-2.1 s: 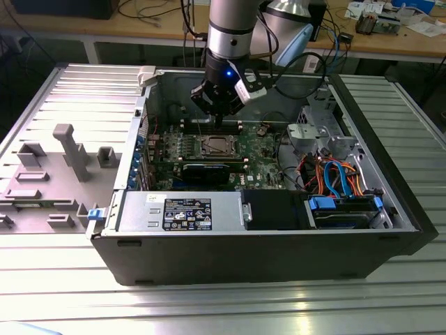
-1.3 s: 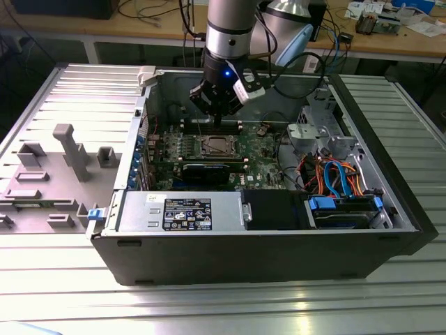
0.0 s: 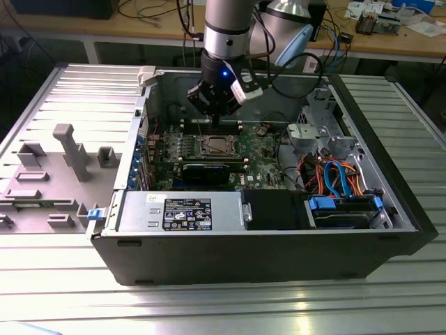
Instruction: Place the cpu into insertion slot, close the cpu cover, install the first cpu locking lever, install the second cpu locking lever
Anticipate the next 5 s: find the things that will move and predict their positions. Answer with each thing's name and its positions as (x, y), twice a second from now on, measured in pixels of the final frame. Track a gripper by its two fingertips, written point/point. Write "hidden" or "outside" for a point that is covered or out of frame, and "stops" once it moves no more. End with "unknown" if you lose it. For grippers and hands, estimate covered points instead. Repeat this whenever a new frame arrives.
gripper: (215, 128)/(215, 128) (214, 128)/(214, 128) (210, 128)/(210, 128) (210, 127)/(210, 127) (210, 127)/(210, 127) (210, 127)/(210, 127) (210, 126)/(210, 126) (210, 126)/(210, 126) (208, 125)/(207, 125) (204, 125)/(204, 125) (203, 125)/(202, 125)

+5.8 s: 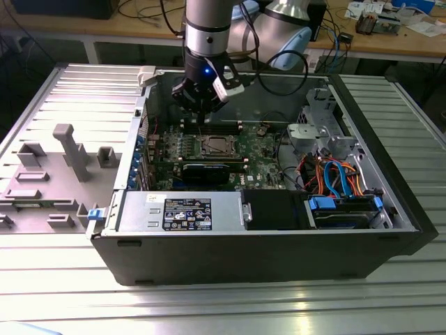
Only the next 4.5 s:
gripper: (201, 125)/(200, 125) (200, 125)/(200, 125) (199, 125)/(199, 125) (198, 125)/(198, 125) (197, 125)/(197, 125) (194, 125)/(194, 125) (191, 125)/(191, 125) (191, 123)/(190, 123) (191, 121)/(190, 121) (191, 118)/(191, 118)

